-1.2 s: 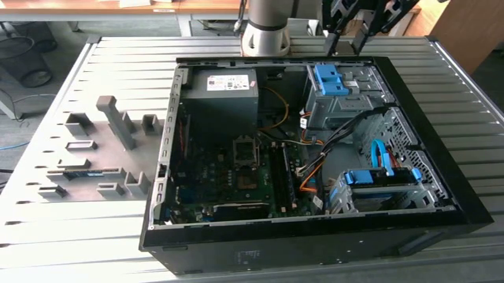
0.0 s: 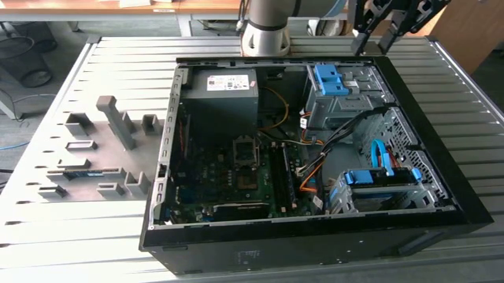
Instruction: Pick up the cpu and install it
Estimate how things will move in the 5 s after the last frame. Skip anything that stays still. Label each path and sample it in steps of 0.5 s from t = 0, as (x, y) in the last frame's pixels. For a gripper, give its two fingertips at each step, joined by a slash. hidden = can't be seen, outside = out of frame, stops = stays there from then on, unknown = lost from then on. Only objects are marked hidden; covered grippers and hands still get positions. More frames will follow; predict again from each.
square silver CPU: (370, 49) (370, 49) (370, 49) (370, 49) (369, 50) (361, 54) (353, 59) (347, 63) stops
gripper: (377, 53)/(355, 52) (388, 53)/(367, 52) (390, 53)/(369, 52) (385, 53)/(364, 53) (375, 53)/(353, 52) (367, 58)/(345, 58) (360, 65)/(338, 64) (353, 69)/(331, 69) stops

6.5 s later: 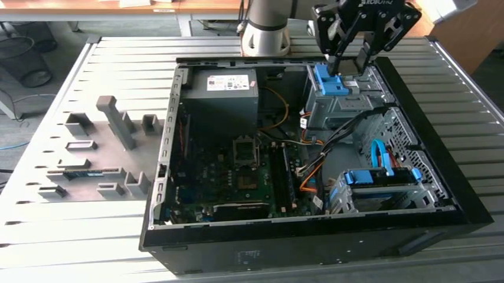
square silver CPU: (346, 68) (340, 71) (334, 75) (327, 78) (321, 82) (316, 87) (311, 92) (303, 96) (294, 101) (284, 106) (279, 110)
gripper: (355, 72)/(332, 74) (348, 79)/(324, 81) (341, 85)/(317, 87) (334, 82)/(310, 83) (332, 87)/(309, 88) (331, 91)/(307, 90) (322, 96)/(298, 96) (312, 102)/(289, 102) (303, 107)/(280, 107) (295, 111)/(272, 111) (290, 115)/(268, 115)

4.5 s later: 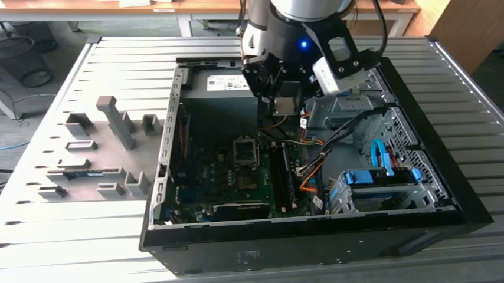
square silver CPU: (284, 106) (279, 110) (275, 114) (271, 117) (267, 121) (264, 124) (262, 128) (262, 130) stops
gripper: (295, 111)/(272, 111) (290, 115)/(268, 115) (285, 118)/(263, 119) (283, 121)/(262, 122) (276, 125)/(255, 126) (273, 129)/(252, 130) (272, 132)/(251, 133) stops

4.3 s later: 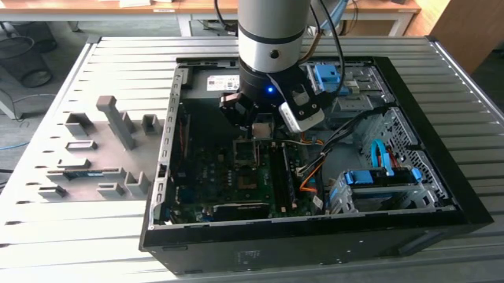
square silver CPU: (262, 130) (262, 133) (261, 135) (260, 137) (259, 140) (259, 143) (258, 147) (257, 151) (257, 157) (256, 162) (254, 166)
gripper: (271, 135)/(251, 136) (271, 135)/(251, 136) (271, 136)/(250, 137) (270, 140)/(250, 141) (268, 144)/(248, 145) (267, 148)/(247, 149) (267, 150)/(247, 151) (268, 156)/(247, 157) (267, 161)/(247, 162) (266, 165)/(246, 167) (264, 170)/(244, 171)

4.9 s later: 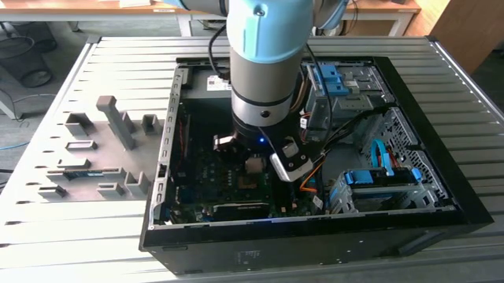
square silver CPU: (254, 165) (253, 168) (253, 171) (251, 173) (250, 175) (249, 176) stops
gripper: (264, 169)/(244, 170) (262, 172)/(243, 174) (262, 175)/(243, 176) (261, 177)/(242, 178) (260, 178)/(241, 179) (259, 179)/(240, 180) (257, 181)/(238, 182) stops

